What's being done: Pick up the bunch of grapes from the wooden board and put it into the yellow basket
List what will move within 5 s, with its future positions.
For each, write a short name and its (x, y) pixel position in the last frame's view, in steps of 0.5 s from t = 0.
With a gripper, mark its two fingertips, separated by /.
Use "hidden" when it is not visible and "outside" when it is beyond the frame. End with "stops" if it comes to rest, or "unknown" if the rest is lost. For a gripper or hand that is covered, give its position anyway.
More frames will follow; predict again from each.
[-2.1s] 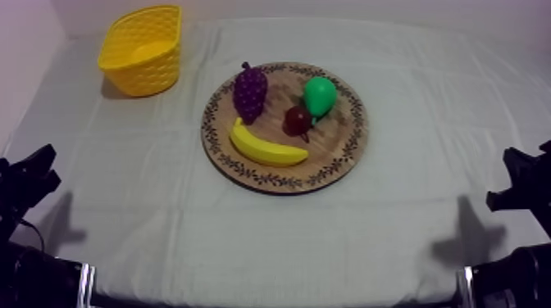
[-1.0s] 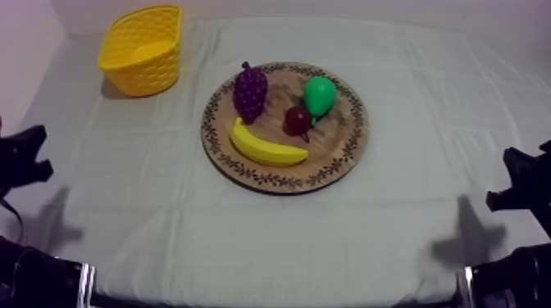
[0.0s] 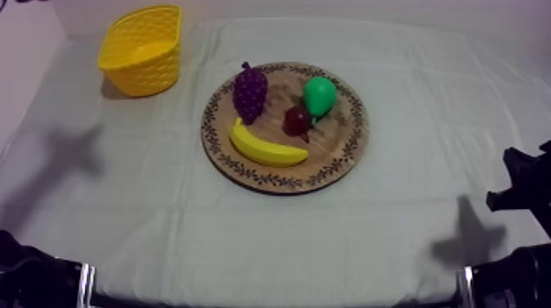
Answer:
robot's left gripper: outside outside outside (255, 25)/(255, 25) (252, 34)/(252, 34) (236, 48)/(236, 48) (200, 55)/(247, 50) (217, 61)/(271, 60) (231, 66)/(281, 66) (231, 74)/(277, 76) (230, 89)/(273, 90)

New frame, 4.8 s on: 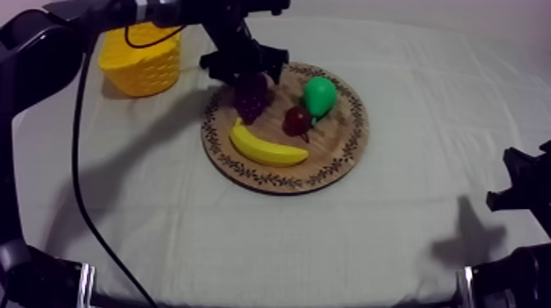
purple bunch of grapes: (251, 94) (251, 95) (249, 95) (242, 88) (218, 77) (169, 69) (124, 54) (122, 27) (139, 13) (148, 13) (153, 31)
robot's left gripper: (233, 85)/(278, 87) (234, 89)/(271, 91) (236, 90)/(269, 91) (231, 87)/(265, 88) (211, 62)/(249, 61) (157, 60)/(195, 56) (107, 51)/(141, 41) (109, 24)/(141, 13) (131, 11)/(161, 2) (143, 15)/(171, 8) (142, 16)/(173, 8)

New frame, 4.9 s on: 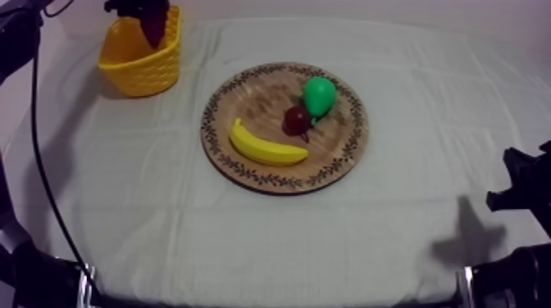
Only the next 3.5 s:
purple bunch of grapes: (153, 22) (151, 65) stops
robot's left gripper: (142, 16)/(172, 8) (141, 16)/(174, 8) (130, 11)/(148, 7) (114, 23)/(115, 23) (78, 76)/(78, 76) (67, 145)/(67, 145) (70, 165)/(70, 165) (57, 153)/(57, 153)

